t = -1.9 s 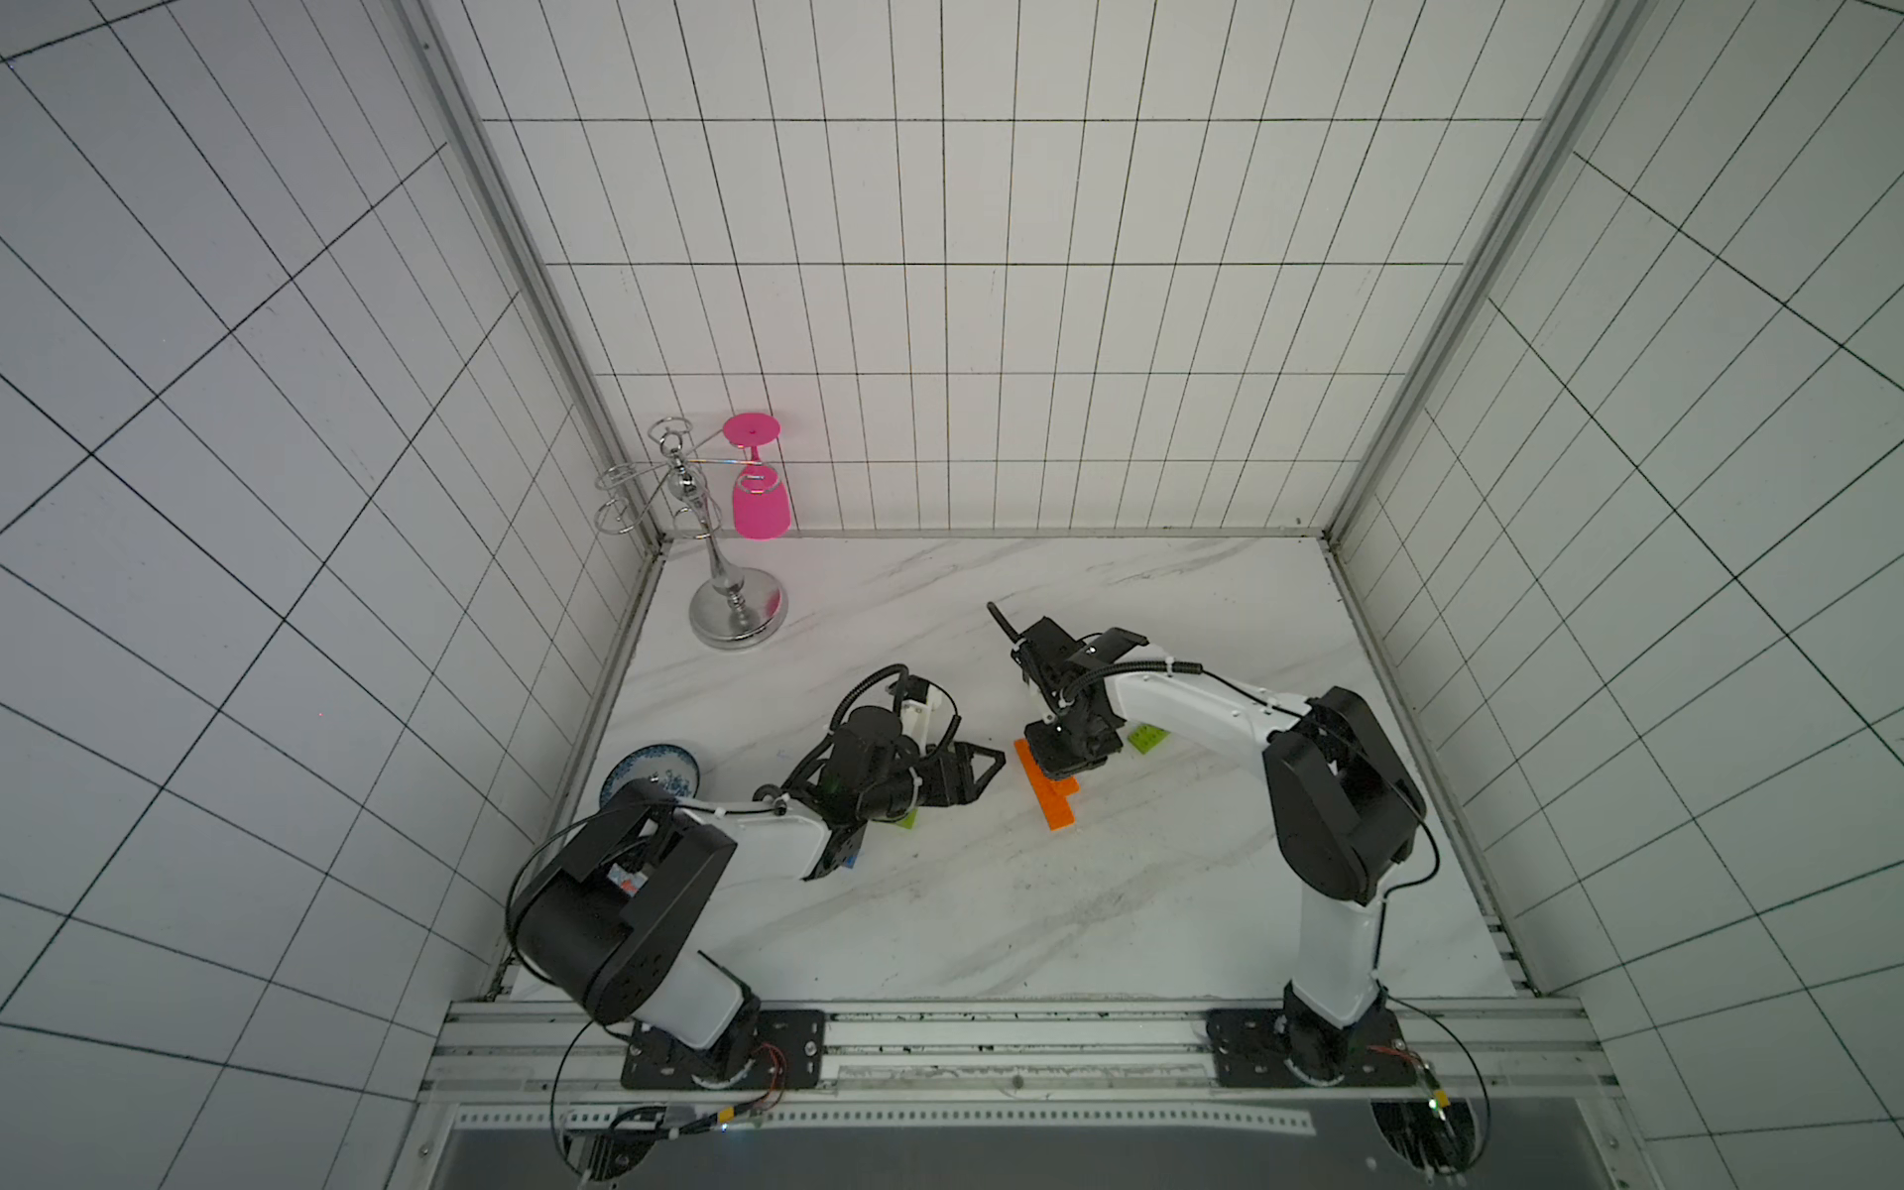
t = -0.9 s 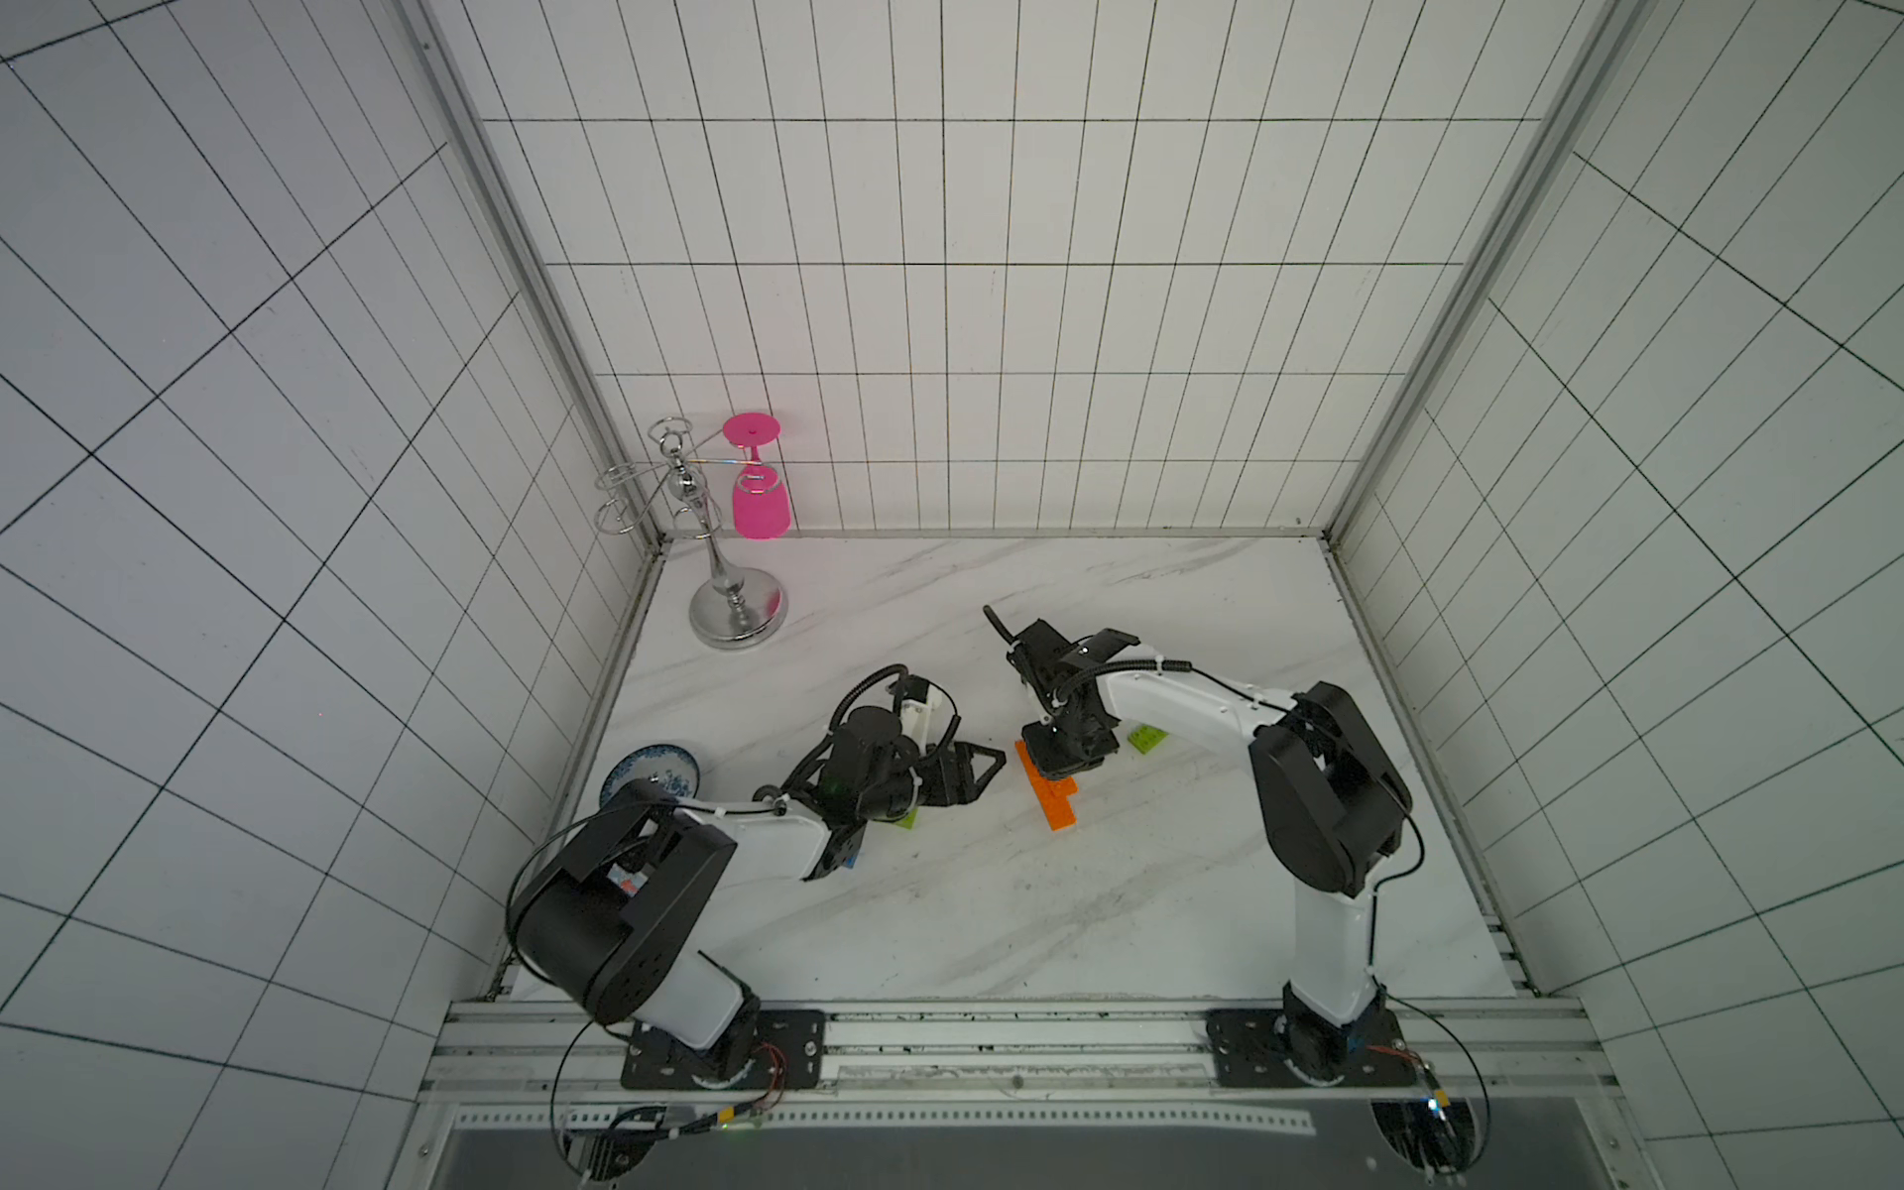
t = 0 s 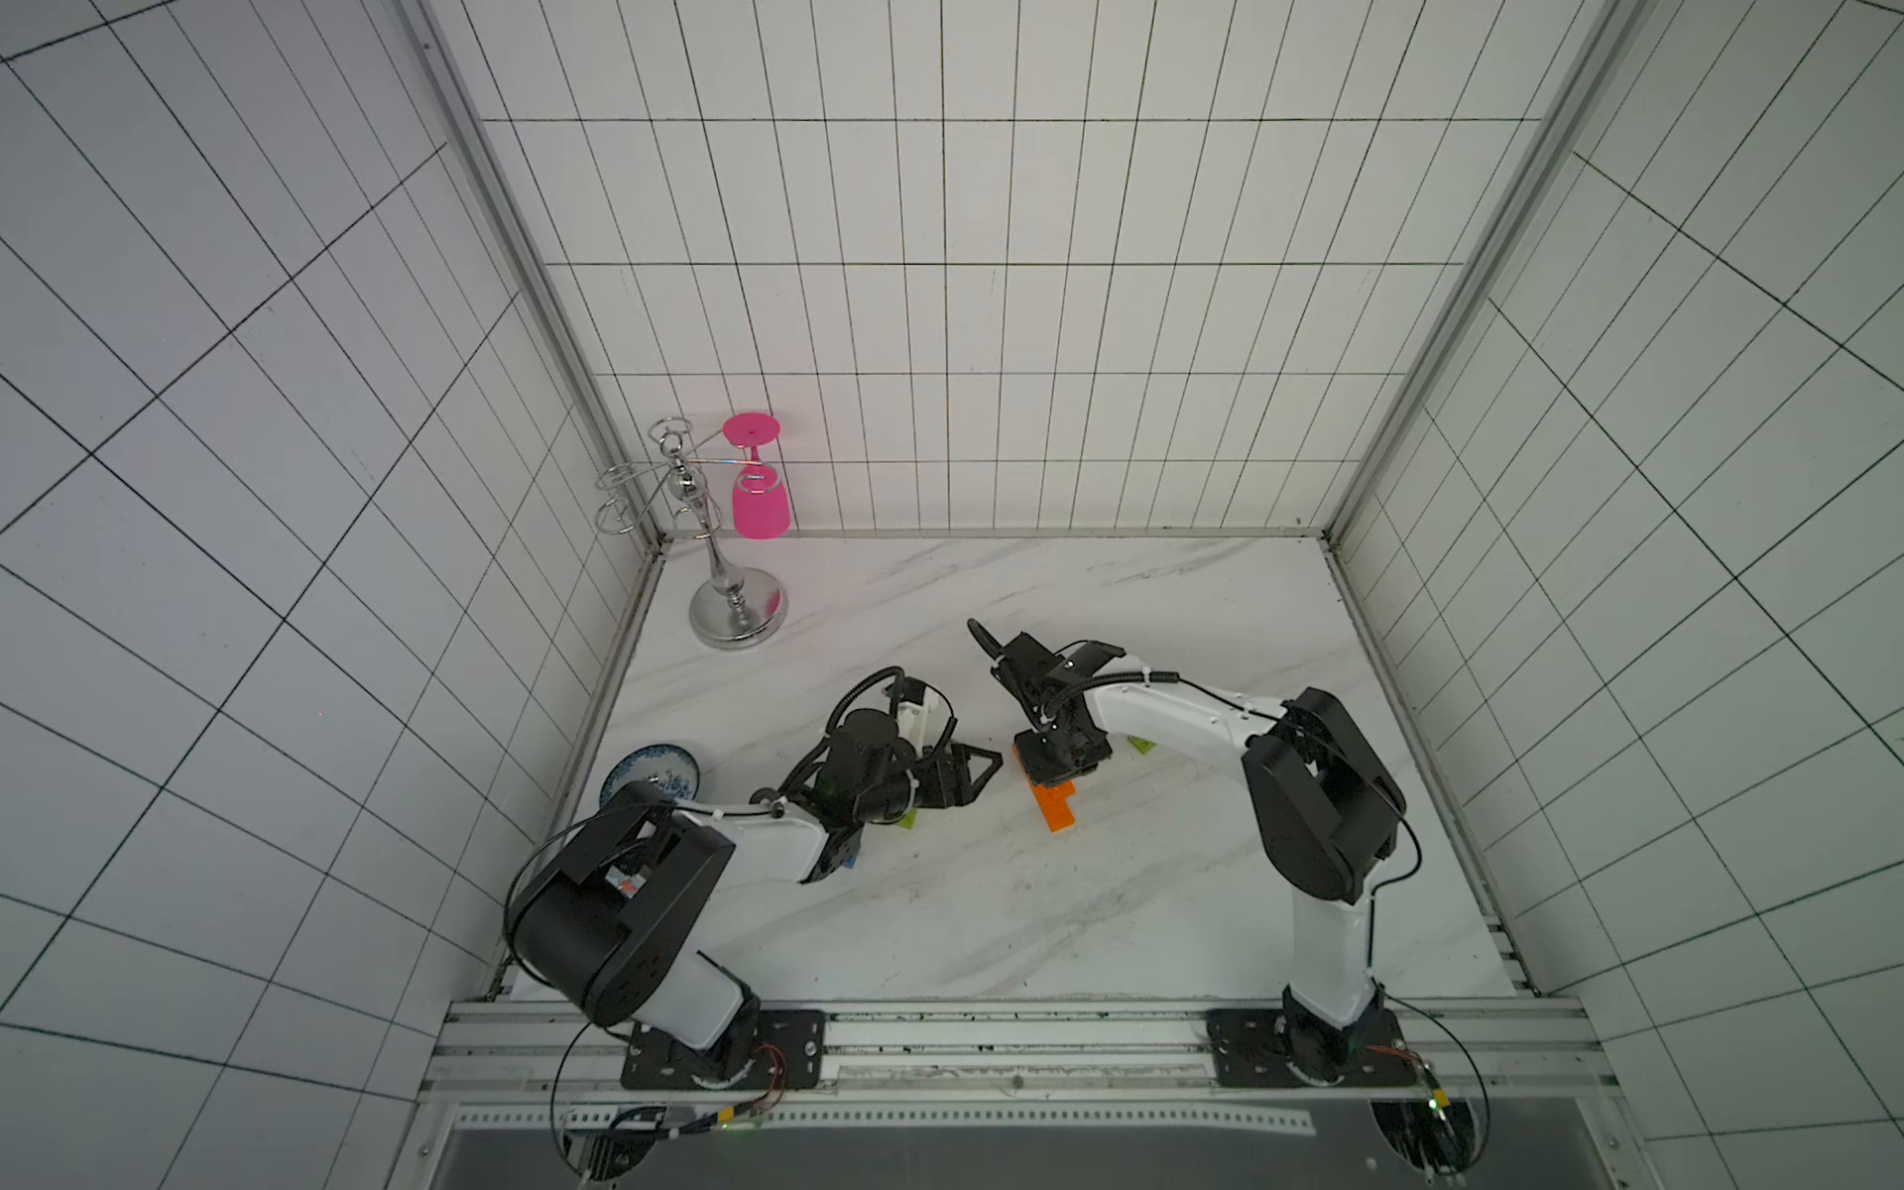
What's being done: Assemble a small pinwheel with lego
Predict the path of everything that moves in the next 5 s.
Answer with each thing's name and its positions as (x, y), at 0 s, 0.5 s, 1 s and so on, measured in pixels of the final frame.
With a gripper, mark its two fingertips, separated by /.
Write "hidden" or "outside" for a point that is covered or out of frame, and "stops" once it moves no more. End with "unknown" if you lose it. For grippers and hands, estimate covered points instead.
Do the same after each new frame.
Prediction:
robot's left gripper: (962, 761)/(1000, 759) (958, 760)/(996, 759) (955, 761)/(993, 759) (941, 747)/(979, 745) (931, 747)/(972, 746) (925, 746)/(967, 745) (888, 725)/(931, 718) (889, 744)/(934, 738) (891, 760)/(942, 760) (885, 763)/(923, 759) (850, 758)/(886, 749)
robot's right gripper: (1041, 777)/(1056, 772) (1042, 779)/(1056, 775) (1043, 785)/(1057, 780) (1043, 779)/(1057, 774) (1045, 797)/(1070, 786) (1047, 767)/(1072, 759) (1017, 820)/(1029, 815) (1031, 834)/(1043, 830) (1041, 796)/(1056, 792) (995, 746)/(1012, 737) (961, 749)/(975, 739)

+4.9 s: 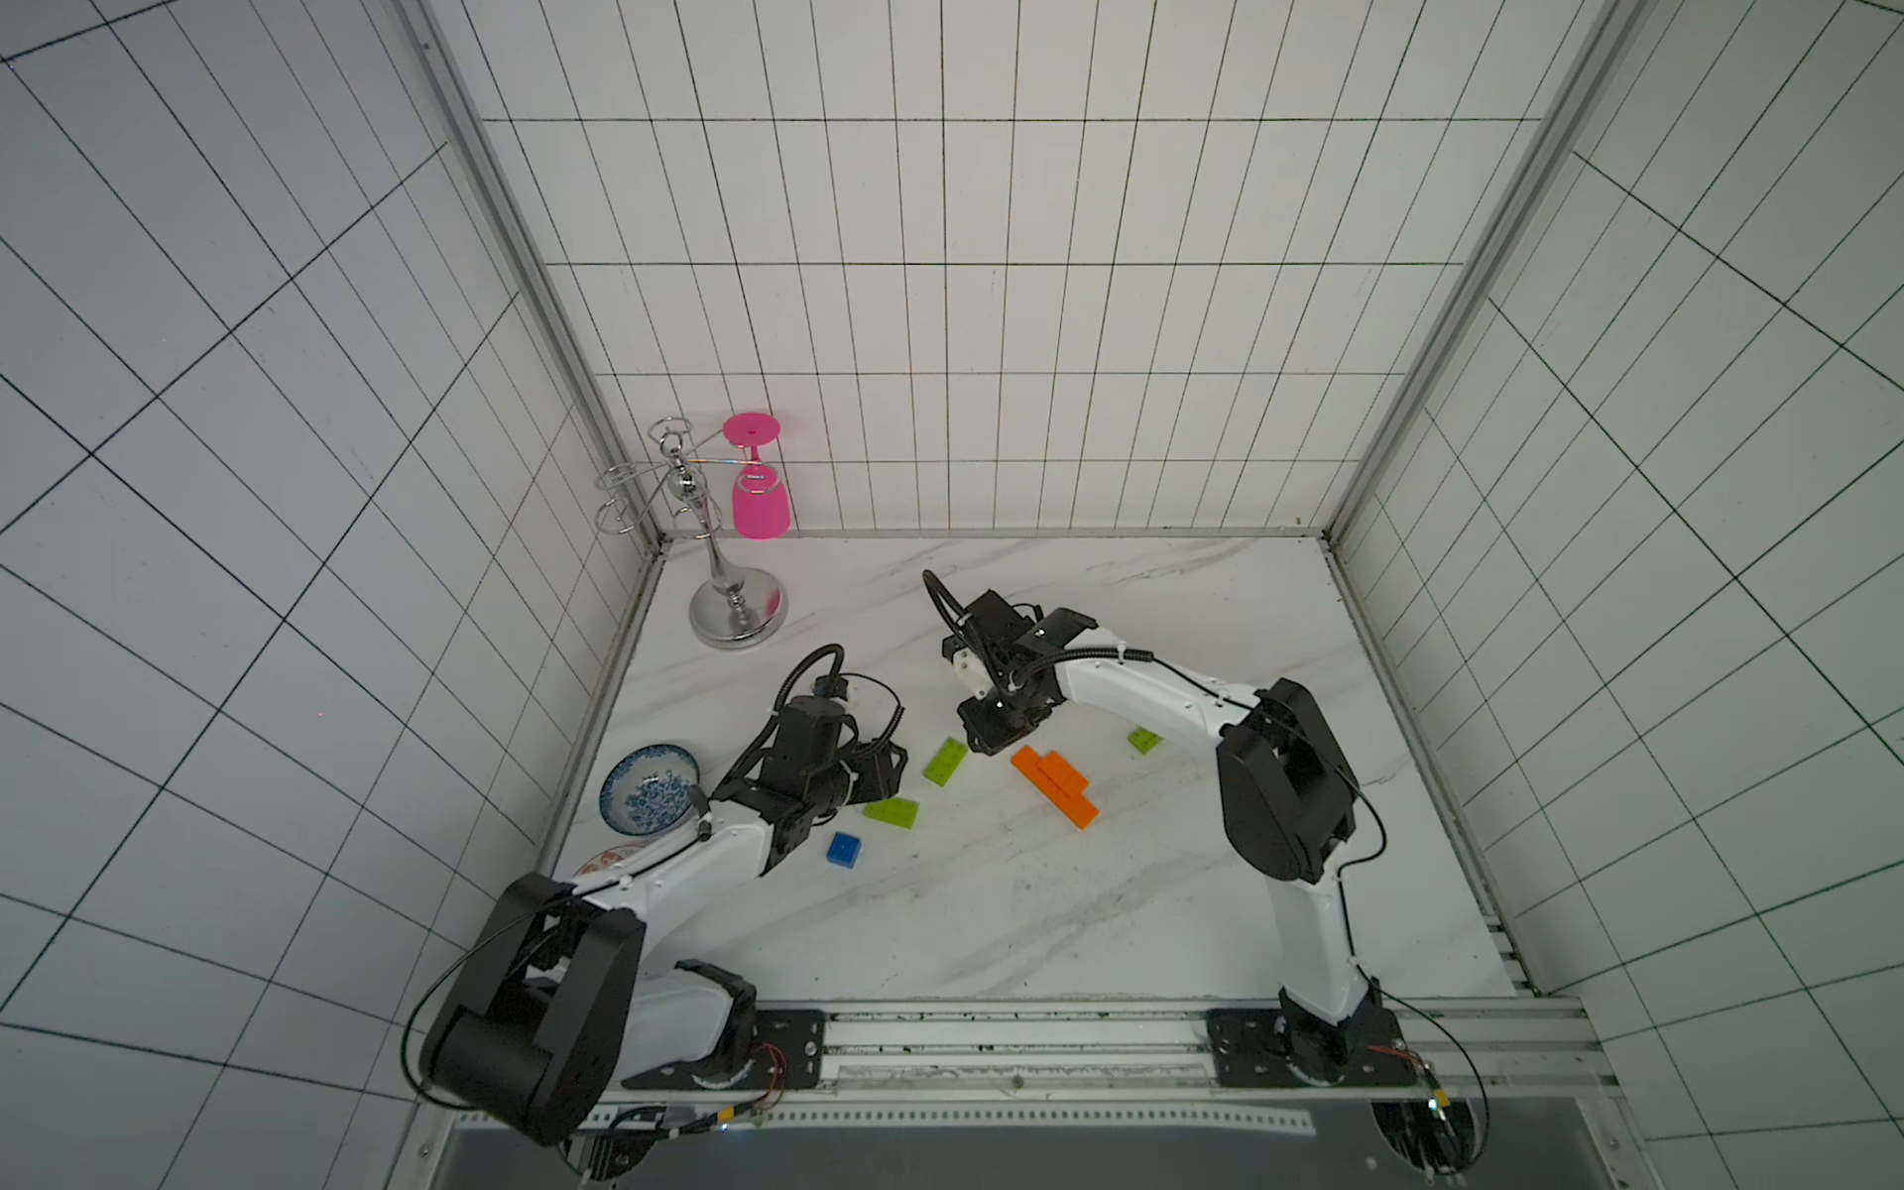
robot's left gripper: (867, 762)/(903, 756) (834, 761)/(868, 748) (832, 767)/(864, 753) (832, 767)/(864, 753) (832, 767)/(864, 753) (831, 767)/(864, 753) (833, 762)/(866, 750) (900, 776)/(934, 770) (954, 779)/(988, 777) stops
robot's right gripper: (966, 744)/(982, 734) (927, 775)/(937, 765) (926, 768)/(936, 758) (930, 777)/(939, 767) (933, 781)/(940, 773) (935, 779)/(939, 775) (933, 767)/(938, 763) (997, 726)/(1002, 723) (1022, 736)/(1027, 733) (1028, 746)/(1032, 743) (1029, 751)/(1034, 748)

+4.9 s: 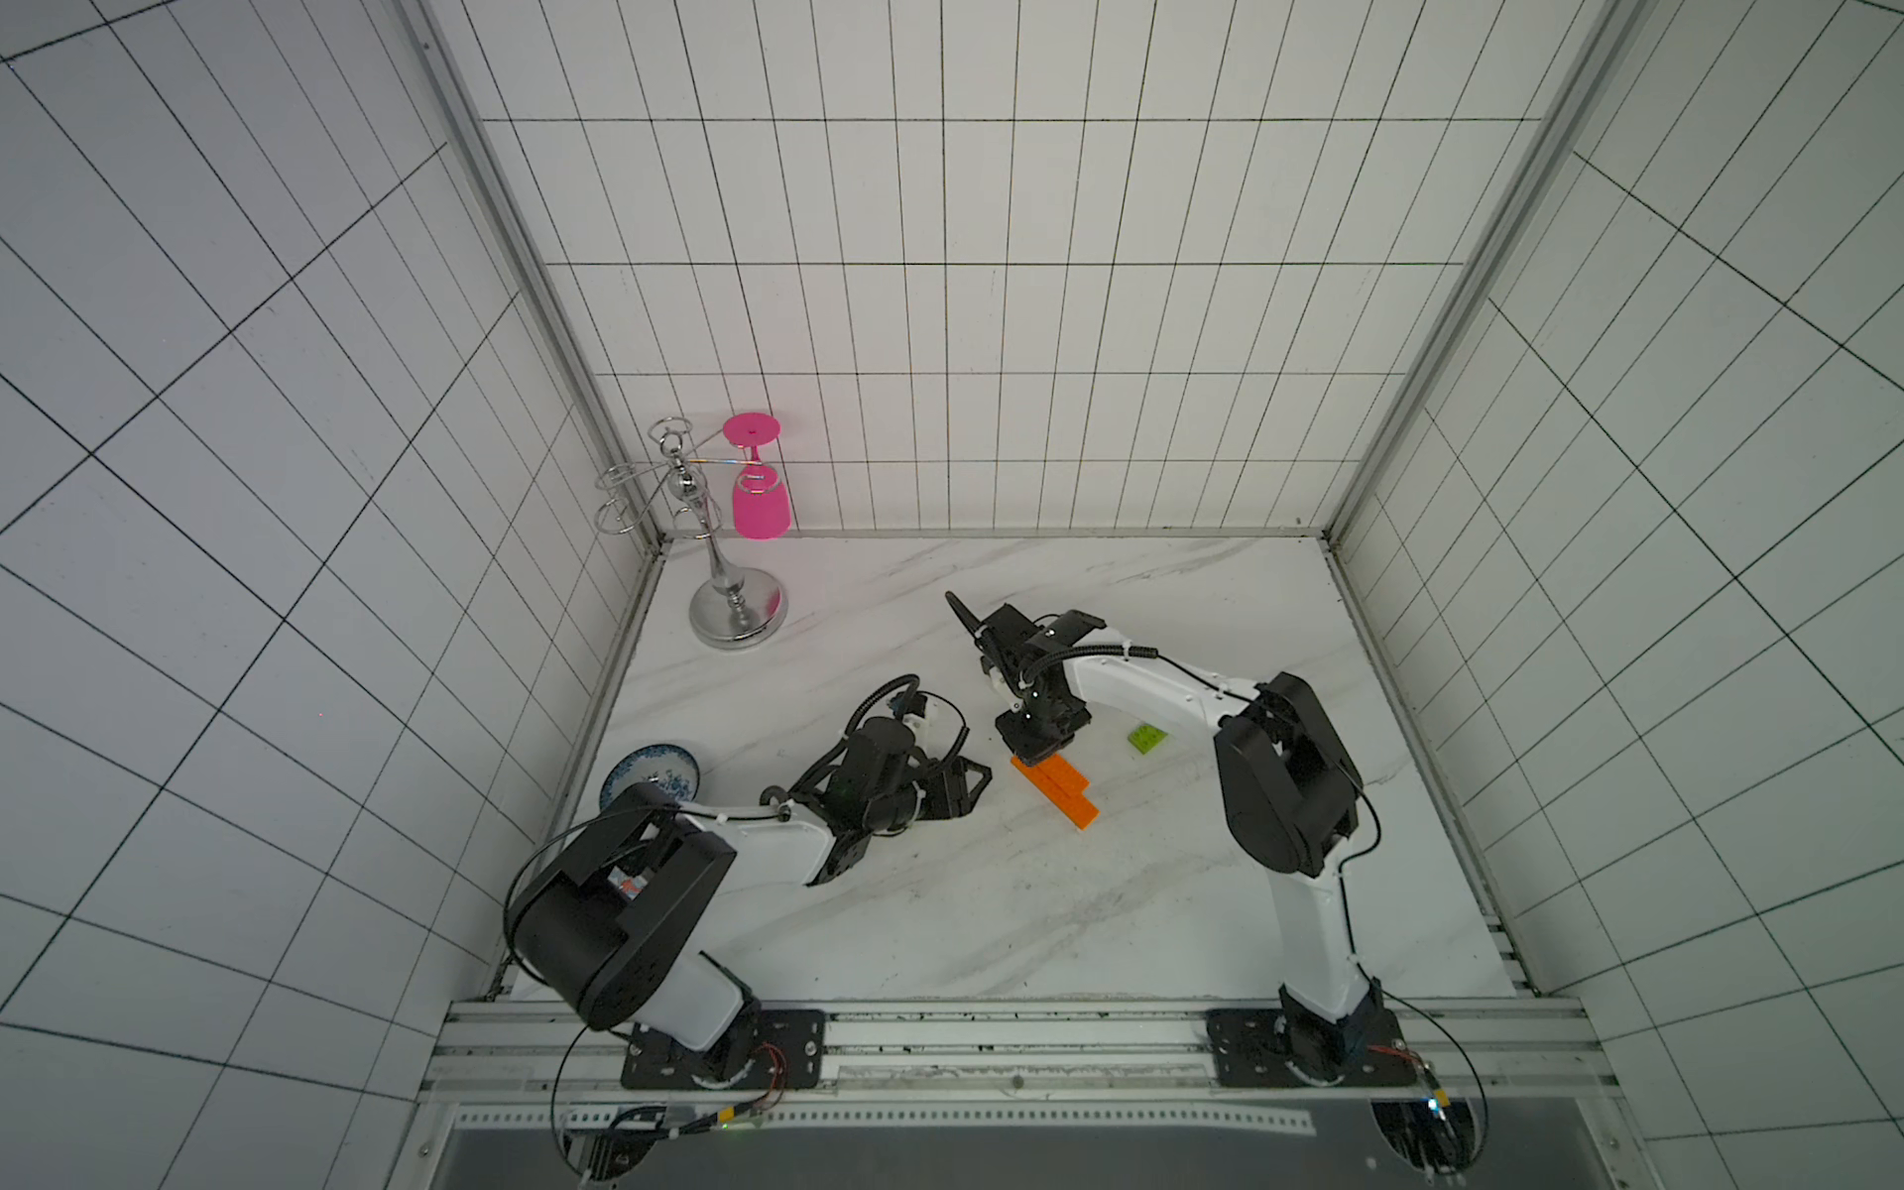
robot's left gripper: (957, 777)/(990, 775) (957, 777)/(990, 775) (957, 777)/(990, 775) (956, 776)/(989, 773) (948, 769)/(982, 766) (931, 756)/(966, 753) (917, 754)/(953, 751) (831, 775)/(866, 762) (795, 788)/(826, 769) stops
robot's right gripper: (1029, 750)/(1033, 748) (1030, 751)/(1034, 748) (1032, 755)/(1037, 752) (1034, 758)/(1039, 755) (1032, 765)/(1037, 762) (1030, 762)/(1038, 758) (1030, 753)/(1043, 745) (950, 793)/(956, 786) (896, 803)/(901, 796) stops

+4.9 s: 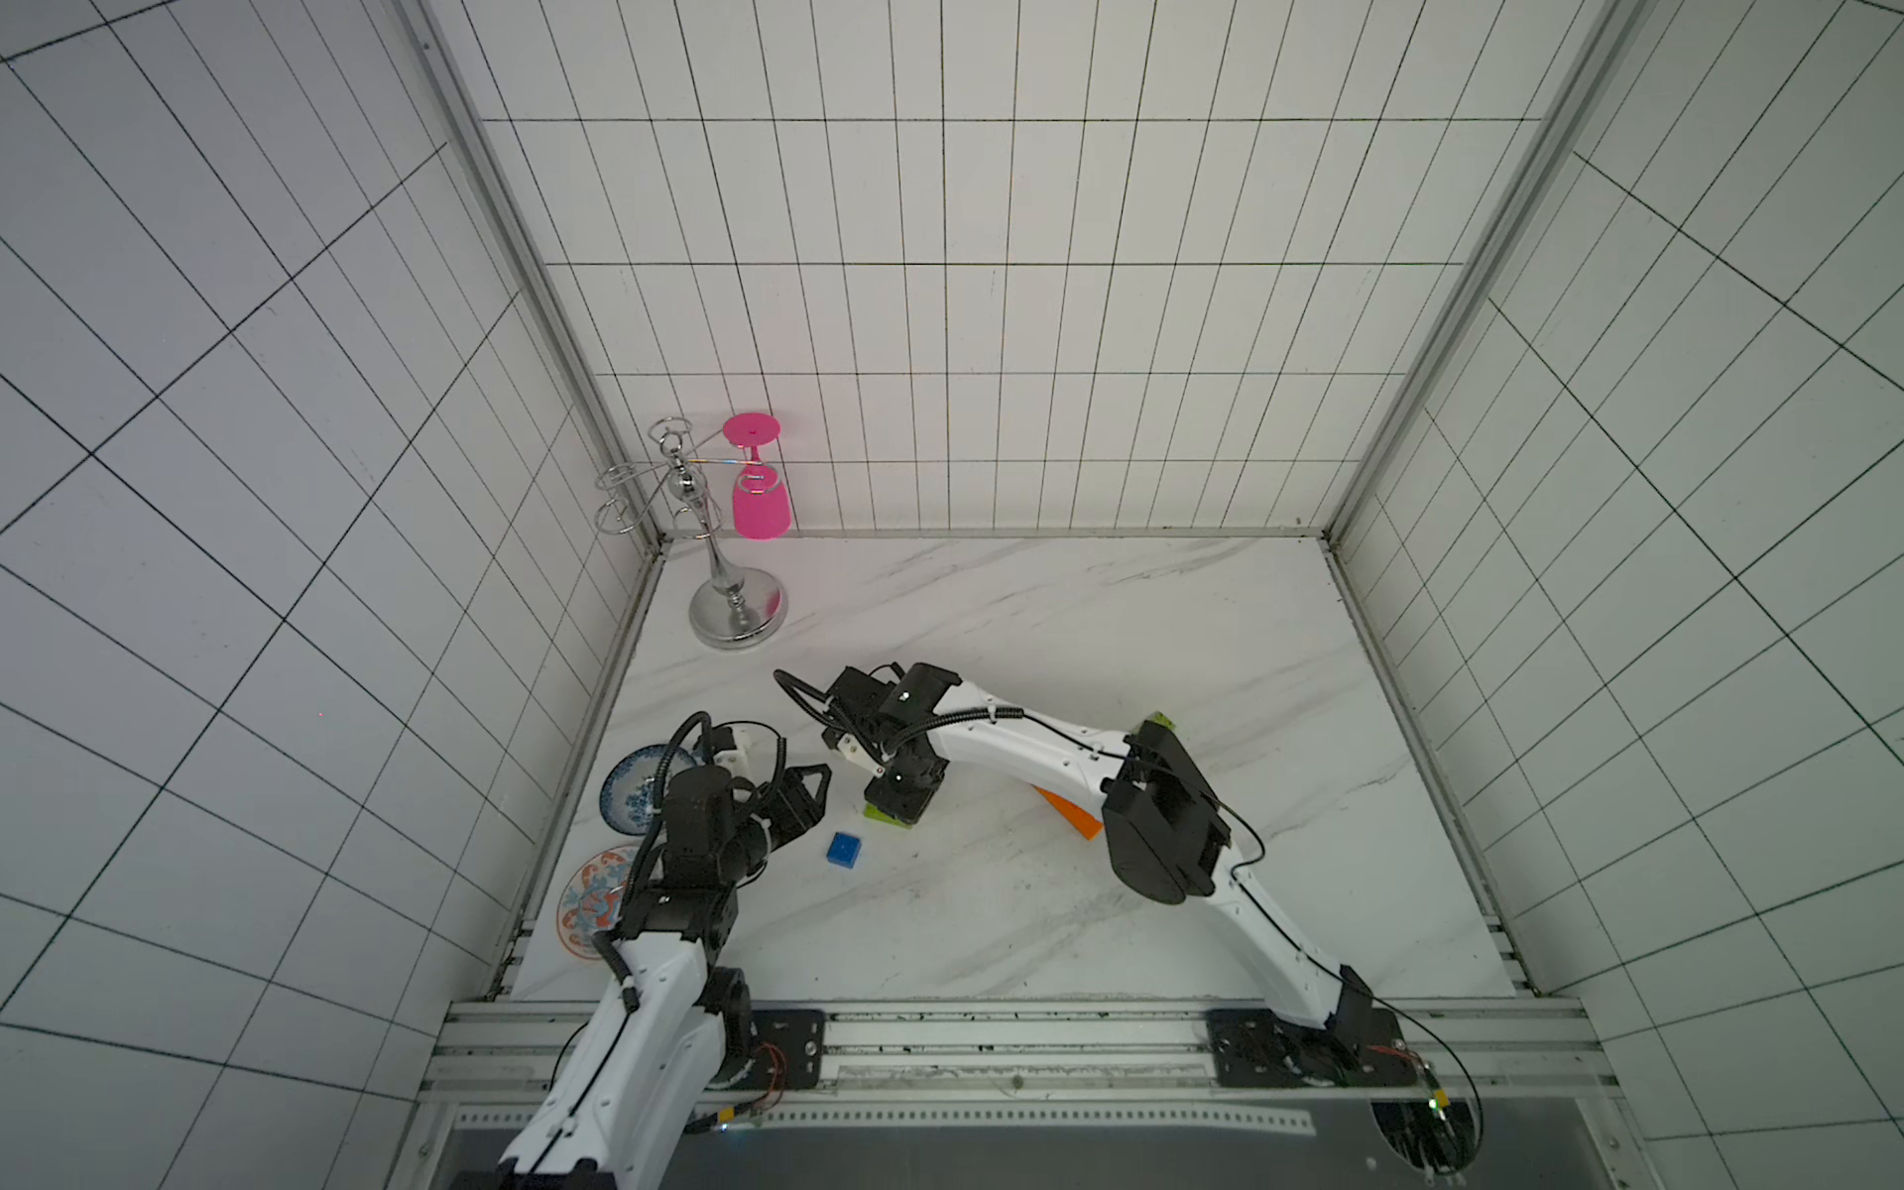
lime green lego brick: (890, 809) (890, 809) (893, 804) (926, 789) (985, 771) (1006, 773) stops
robot's left gripper: (796, 790)/(828, 770) (797, 790)/(828, 770) (797, 790)/(828, 771) (835, 789)/(869, 775) (914, 791)/(950, 787) (935, 786)/(971, 784) stops
robot's right gripper: (899, 800)/(904, 793) (904, 803)/(908, 796) (905, 800)/(907, 797) (954, 769)/(956, 767) (1013, 770)/(1016, 769) (1021, 772)/(1024, 770) stops

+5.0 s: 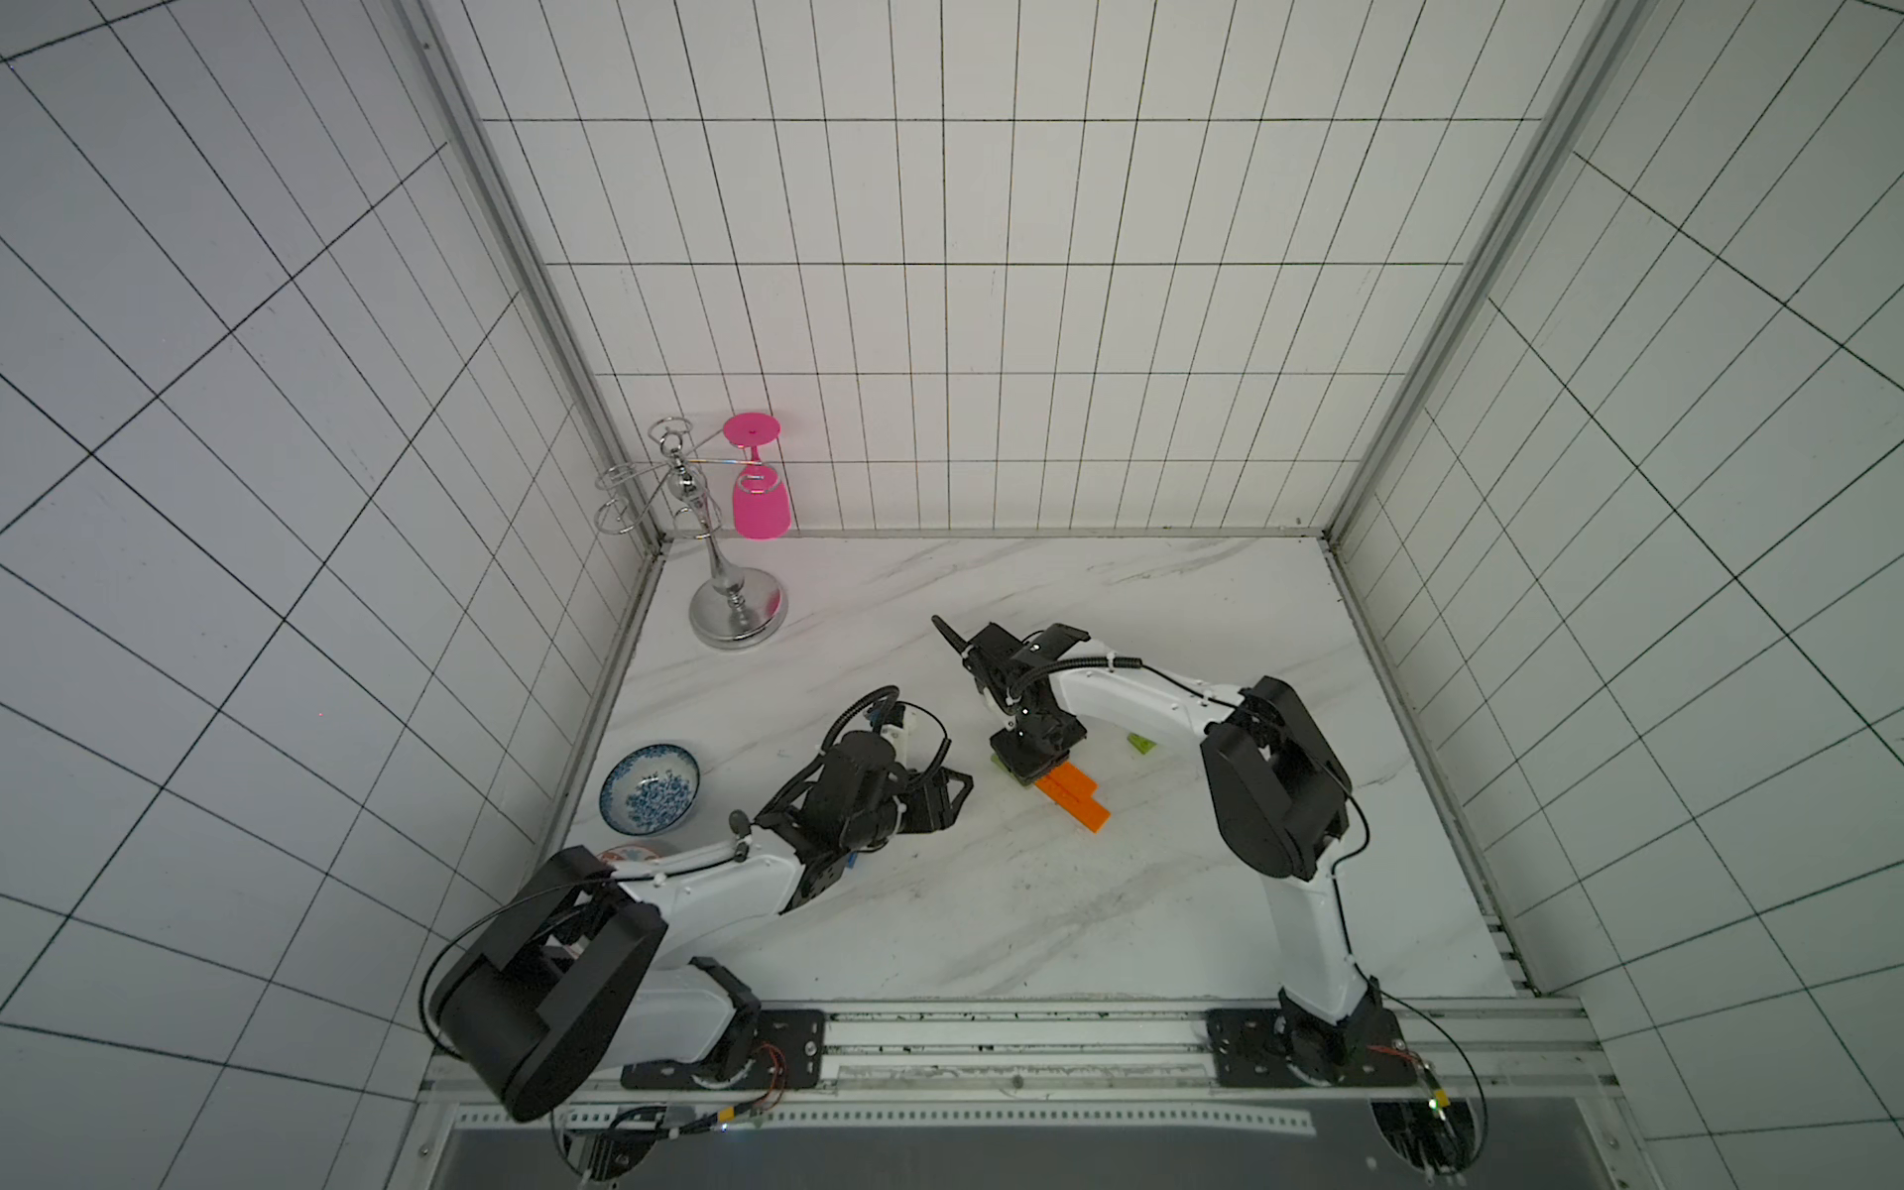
robot's left gripper: (935, 785)/(971, 783) (933, 785)/(969, 782) (931, 784)/(967, 781) (931, 782)/(968, 780) (915, 780)/(953, 777) (923, 775)/(965, 778) (1004, 752)/(1045, 762) (1013, 756)/(1053, 770) (1016, 759)/(1056, 773) (1000, 759)/(1041, 774) (934, 793)/(973, 796)
robot's right gripper: (1031, 769)/(1033, 767) (1031, 769)/(1033, 767) (1033, 768)/(1038, 764) (1035, 762)/(1041, 758) (1031, 749)/(1037, 746) (1107, 738)/(1118, 736) (1160, 727)/(1175, 728) (1149, 702)/(1177, 705) (1141, 712)/(1177, 717) (1156, 717)/(1190, 721) (1110, 781)/(1117, 780)

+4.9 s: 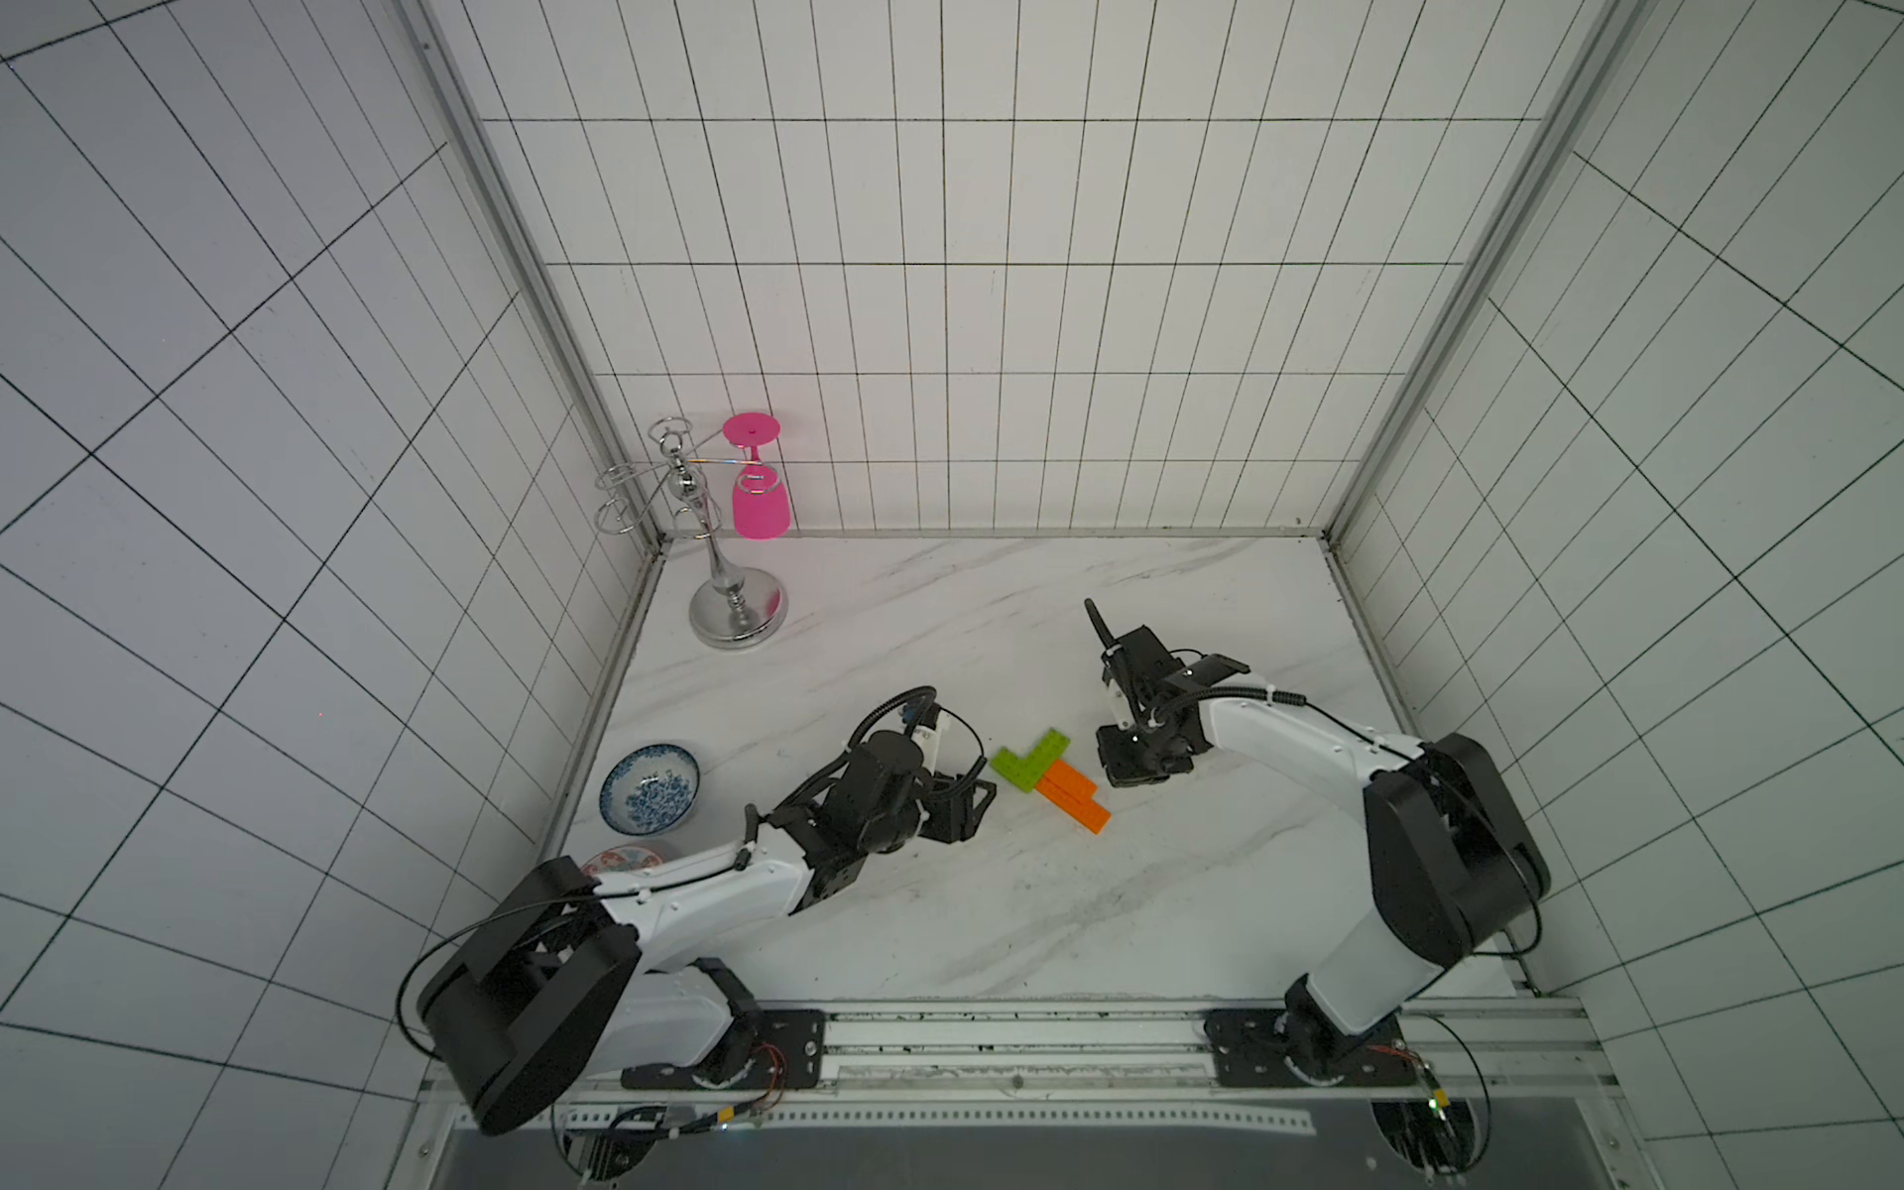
robot's left gripper: (953, 782)/(993, 789) (925, 785)/(964, 786) (925, 785)/(964, 786) (979, 769)/(1019, 777) (1008, 752)/(1047, 763) (1009, 754)/(1048, 765) (1008, 755)/(1047, 767) (1007, 755)/(1046, 766) (1012, 752)/(1049, 763) (1026, 733)/(1063, 742) (1048, 731)/(1086, 742)
robot's right gripper: (1111, 773)/(1118, 773) (1097, 802)/(1104, 801) (1073, 823)/(1080, 821) (1118, 779)/(1128, 778) (1164, 701)/(1184, 705) (1137, 702)/(1170, 711) (1129, 719)/(1160, 728) (1144, 717)/(1166, 720) (1145, 730)/(1155, 731) stops

